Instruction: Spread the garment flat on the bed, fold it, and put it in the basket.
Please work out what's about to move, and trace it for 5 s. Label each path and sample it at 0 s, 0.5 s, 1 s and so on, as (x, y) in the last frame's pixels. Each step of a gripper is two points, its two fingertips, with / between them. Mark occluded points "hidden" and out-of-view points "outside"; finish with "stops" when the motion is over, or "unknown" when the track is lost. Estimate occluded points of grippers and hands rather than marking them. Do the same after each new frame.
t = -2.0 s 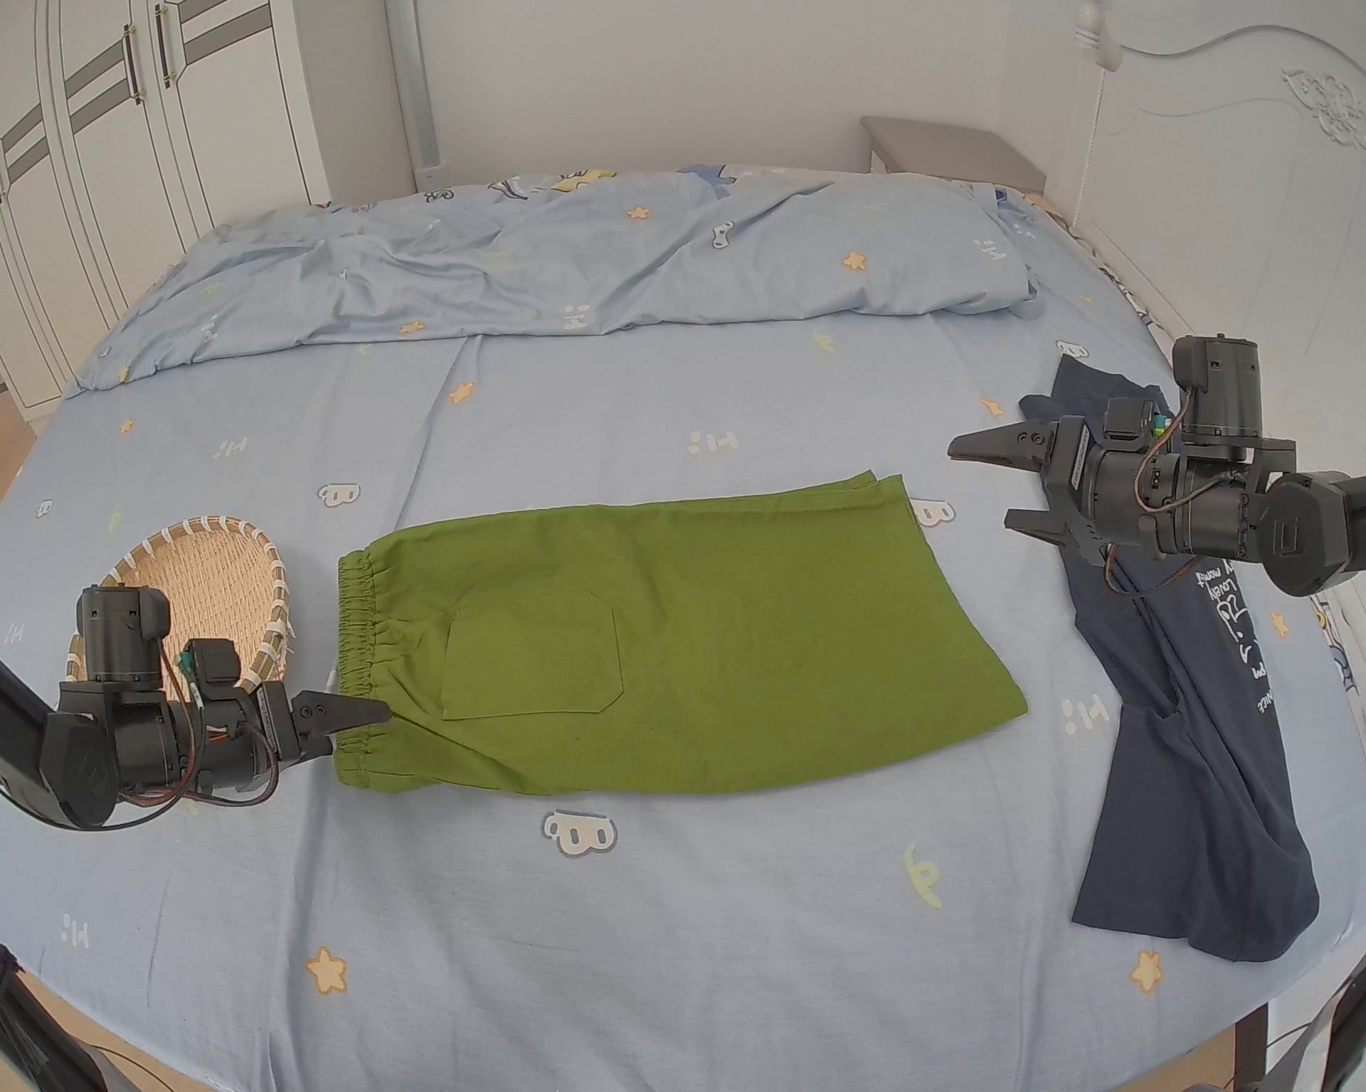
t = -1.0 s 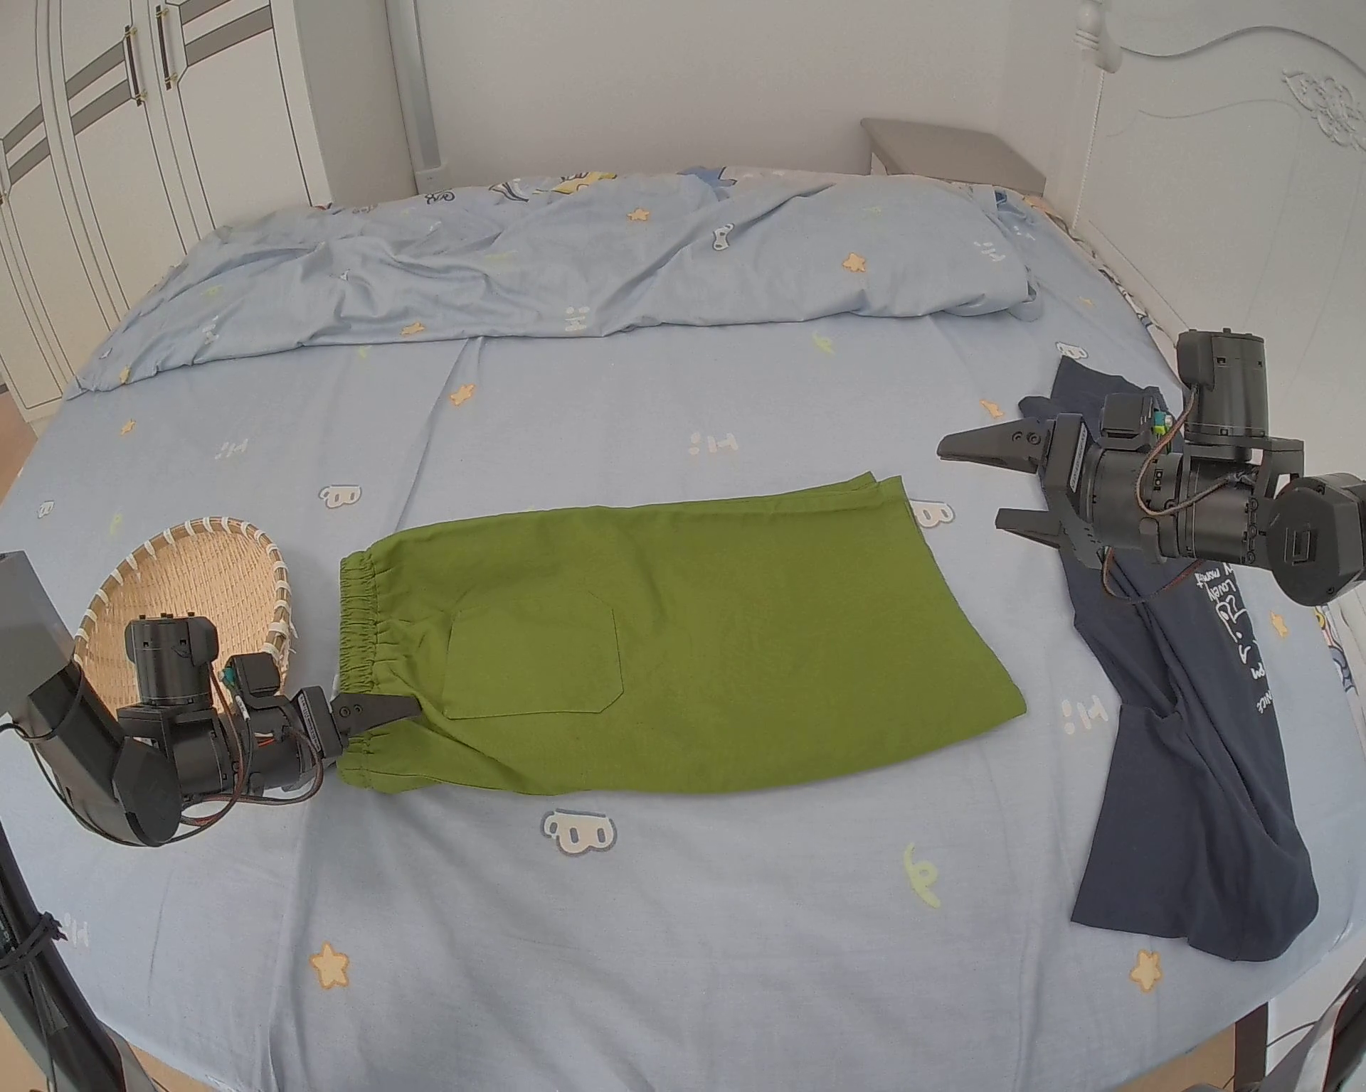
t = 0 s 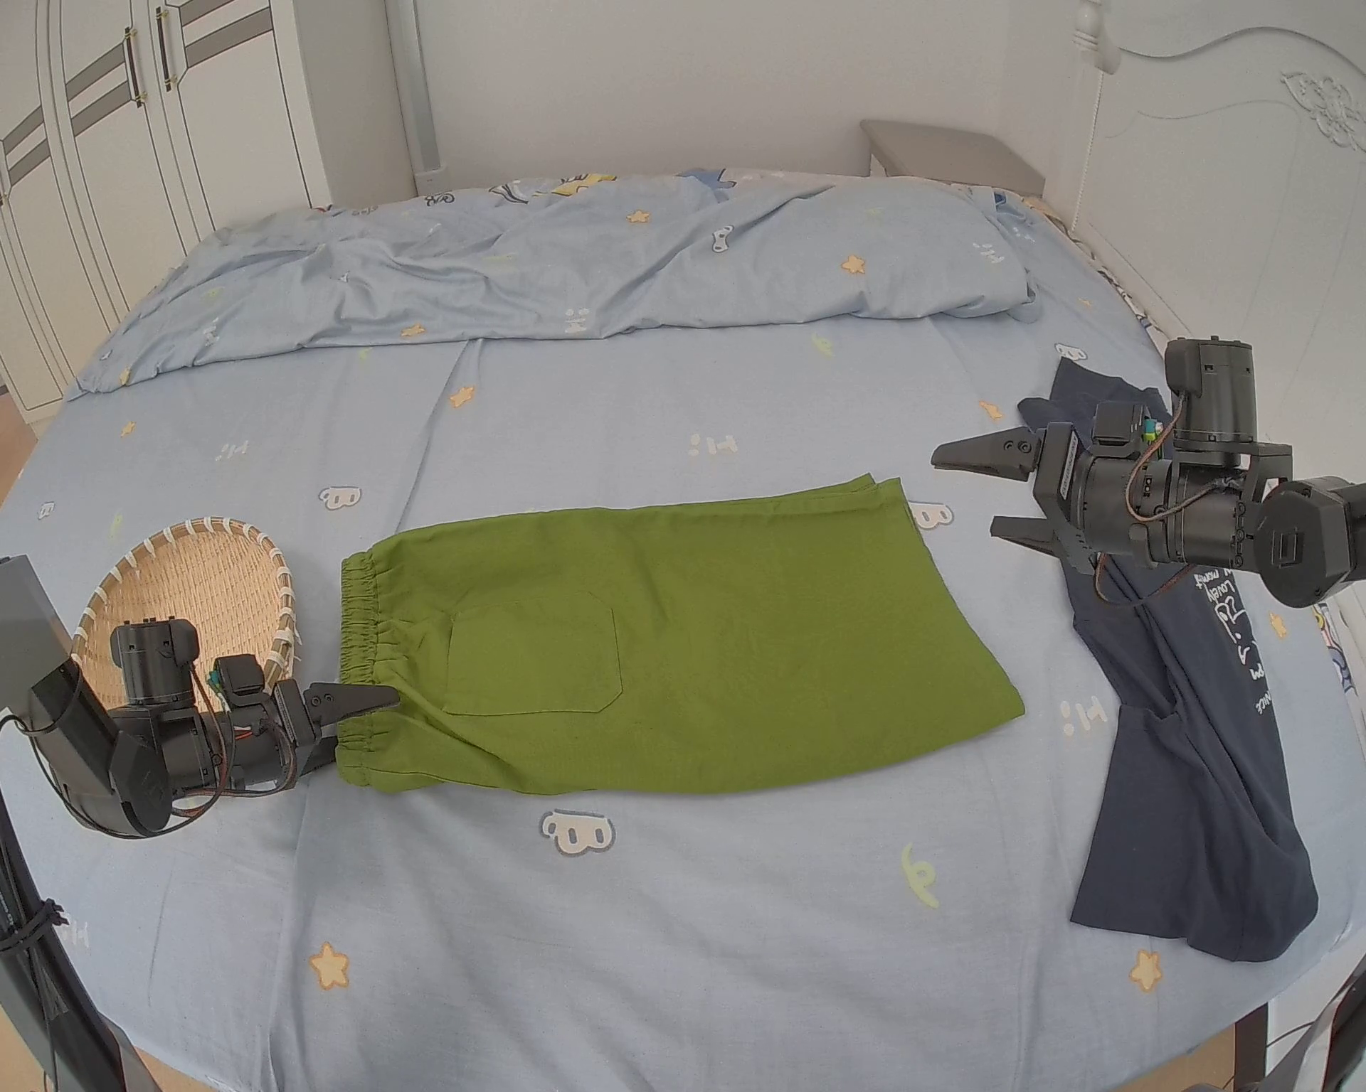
green shorts: (670, 642) (669, 643) (667, 643) (666, 644) (660, 638) (655, 638) (655, 638) (660, 643) (674, 699) (685, 810) (654, 829)
robot's left gripper: (354, 748)/(386, 704) (377, 725)/(406, 681) (386, 720)/(391, 713) (373, 702)/(378, 693) (360, 672)/(364, 664) (355, 670)/(360, 661) (356, 670)/(360, 661) (353, 669)/(358, 660) (344, 714)/(350, 706) (328, 829)/(335, 825) (314, 893)/(321, 889)
robot's right gripper: (929, 460)/(986, 525) (927, 463)/(984, 527) (931, 466)/(988, 530) (959, 544)/(1020, 584) (944, 597)/(1000, 632) (907, 630)/(955, 669) (897, 649)/(929, 680) (925, 658)/(929, 662) (967, 685)/(970, 690) (1000, 905)/(1004, 905) (984, 937)/(1008, 930)

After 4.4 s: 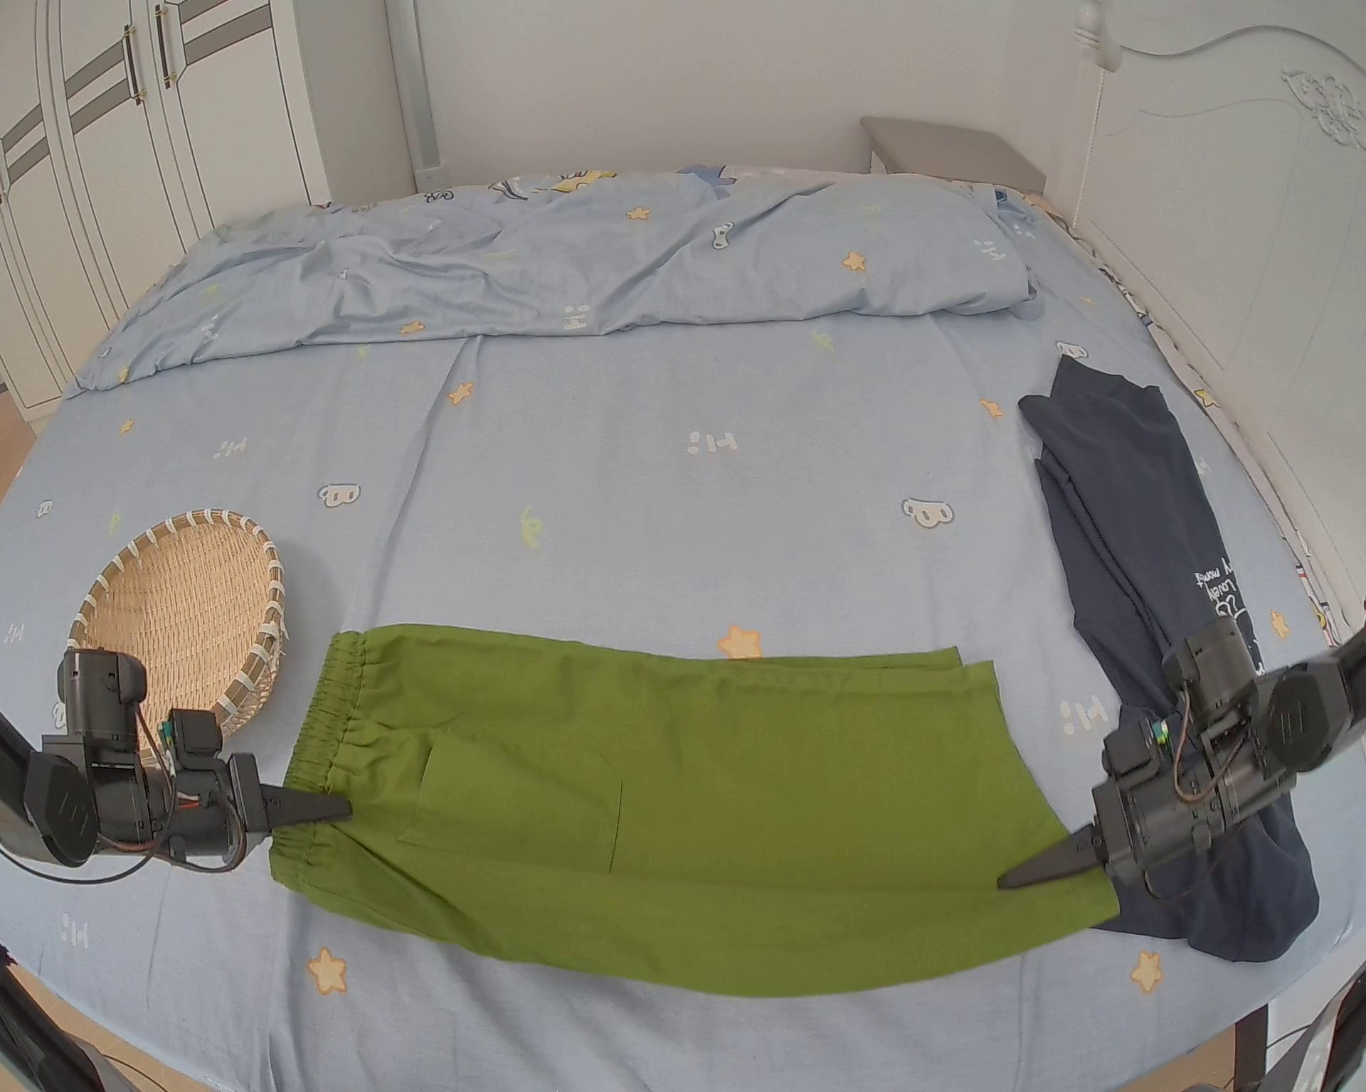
green shorts: (691, 806) (660, 825) (629, 845) (598, 864) (644, 866) (690, 869) (727, 873) (753, 881) (767, 889) stops
robot's left gripper: (330, 802)/(336, 796) (315, 891)/(322, 887) (282, 882)/(289, 878) (219, 800)/(228, 797) (286, 785)/(298, 788) (425, 762)/(442, 775) (656, 808)/(679, 819) (780, 858)/(804, 867) (858, 862)/(882, 868) (808, 868)/(851, 879) (757, 819)/(903, 841)
robot's right gripper: (1001, 877)/(1004, 879) (992, 939)/(1004, 936) (996, 863)/(1030, 863) (1018, 672)/(1062, 689) (1037, 644)/(1080, 660) (1047, 628)/(1090, 647) (1044, 628)/(1090, 649) (1035, 638)/(1081, 659) stops

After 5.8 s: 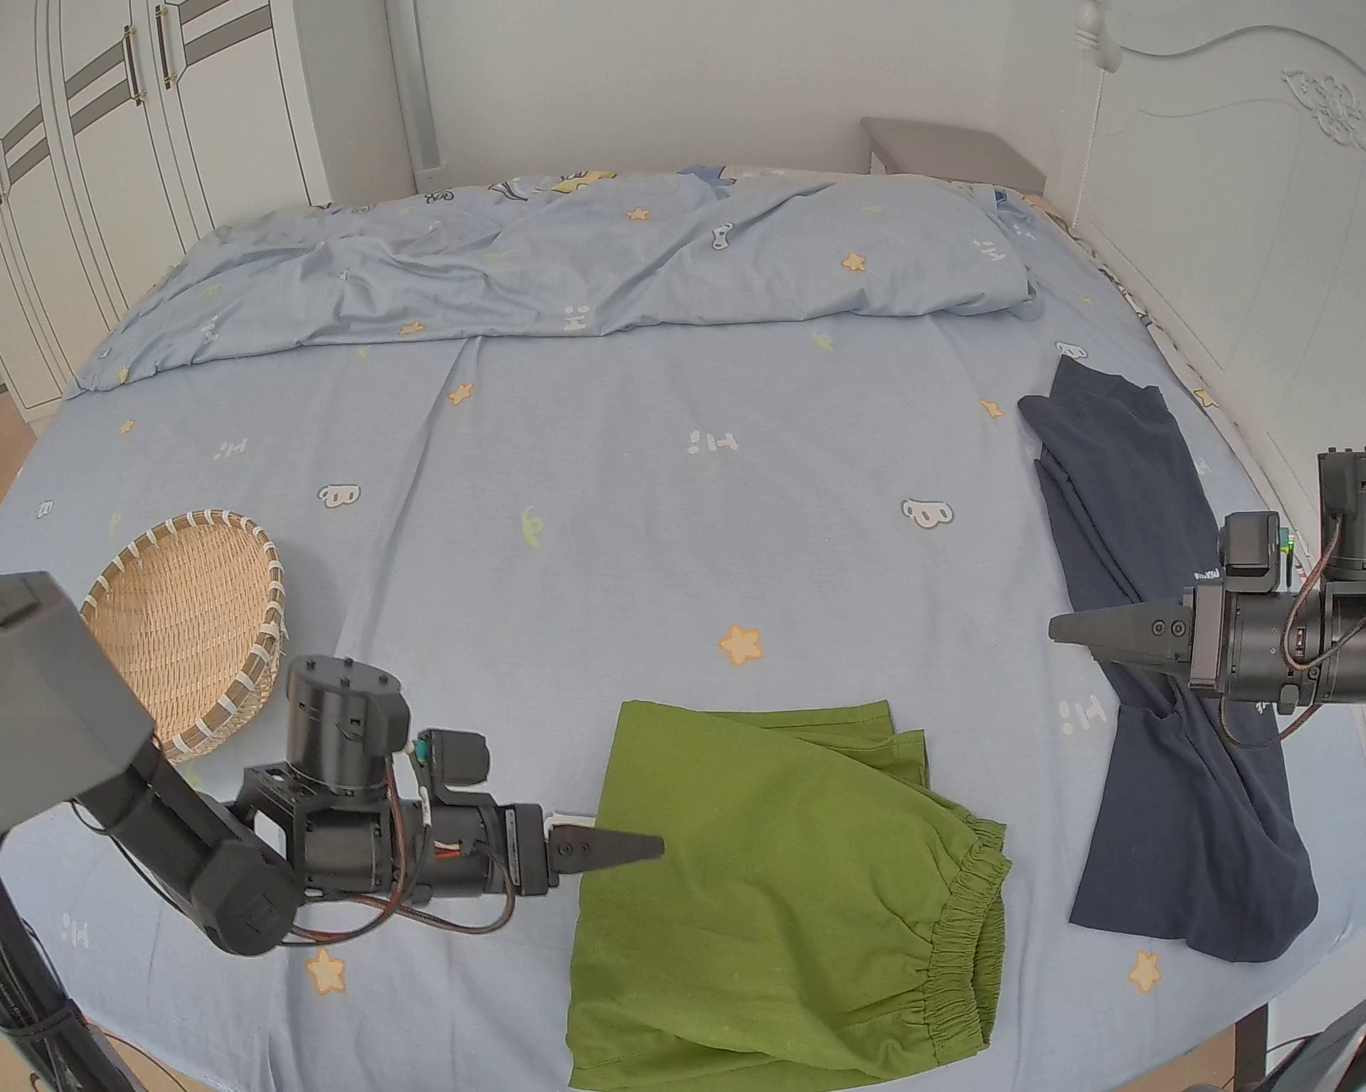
green shorts: (777, 902) (777, 902) (765, 897) (687, 835) (590, 716) (567, 685) (581, 693) (594, 680) (539, 558) (396, 532) (360, 619)
robot's left gripper: (573, 839)/(651, 837) (637, 901)/(715, 911) (677, 912)/(684, 912) (601, 827)/(608, 824) (522, 641)/(528, 636) (516, 616)/(522, 611) (521, 626)/(528, 621) (553, 634)/(561, 632) (500, 447)/(507, 444) (330, 449)/(336, 445) (257, 573)/(262, 568)
robot's right gripper: (1047, 629)/(1087, 646) (1044, 638)/(1083, 651) (1040, 646)/(1078, 657) (1042, 595)/(1081, 612) (1029, 584)/(1074, 606) (1032, 578)/(1075, 598) (1031, 578)/(1073, 597) (1043, 565)/(1082, 587) (1048, 560)/(1087, 583) (1059, 548)/(1098, 574) (1071, 542)/(1107, 568)

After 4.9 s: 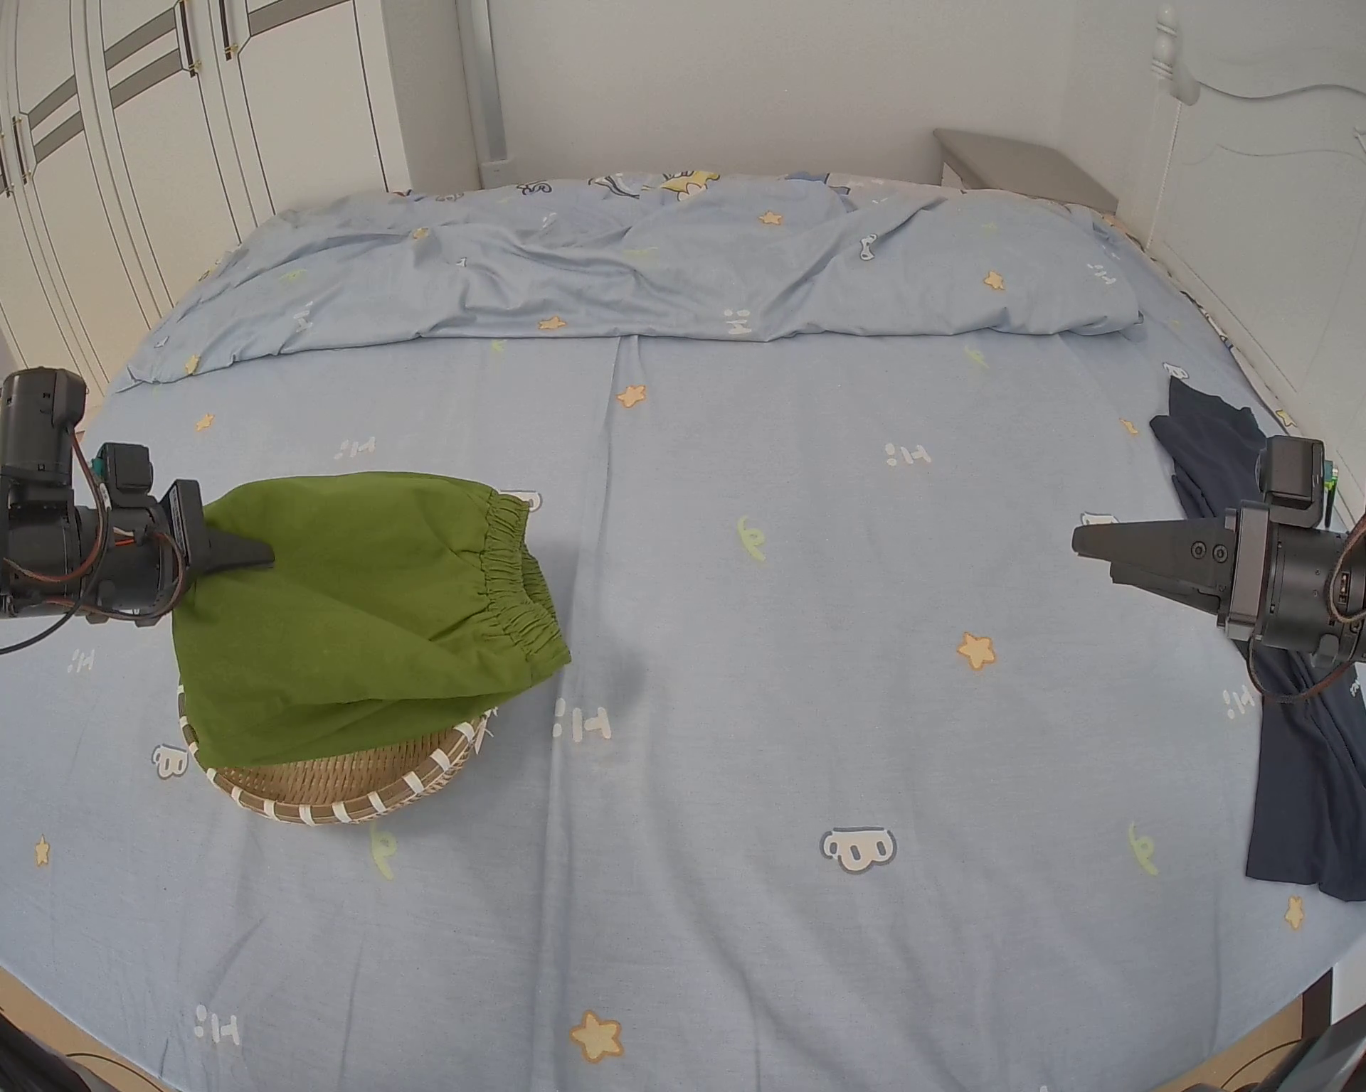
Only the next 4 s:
green shorts: (359, 612) (367, 646) stops
robot's left gripper: (257, 551)/(263, 546) (270, 657)/(276, 653) (290, 686)/(301, 680) (233, 655)/(305, 609) (138, 624)/(218, 578) (33, 804)/(91, 808) (55, 896)/(136, 946) (54, 912)/(148, 960) (55, 913)/(148, 961)
robot's right gripper: (1071, 541)/(1106, 567) (1069, 547)/(1104, 571) (1068, 550)/(1103, 574) (1067, 554)/(1103, 577) (1108, 673)/(1143, 661) (1196, 929)/(1232, 852) (1218, 1027)/(1270, 929) (1272, 936)/(1342, 872) (1286, 914)/(1358, 863)

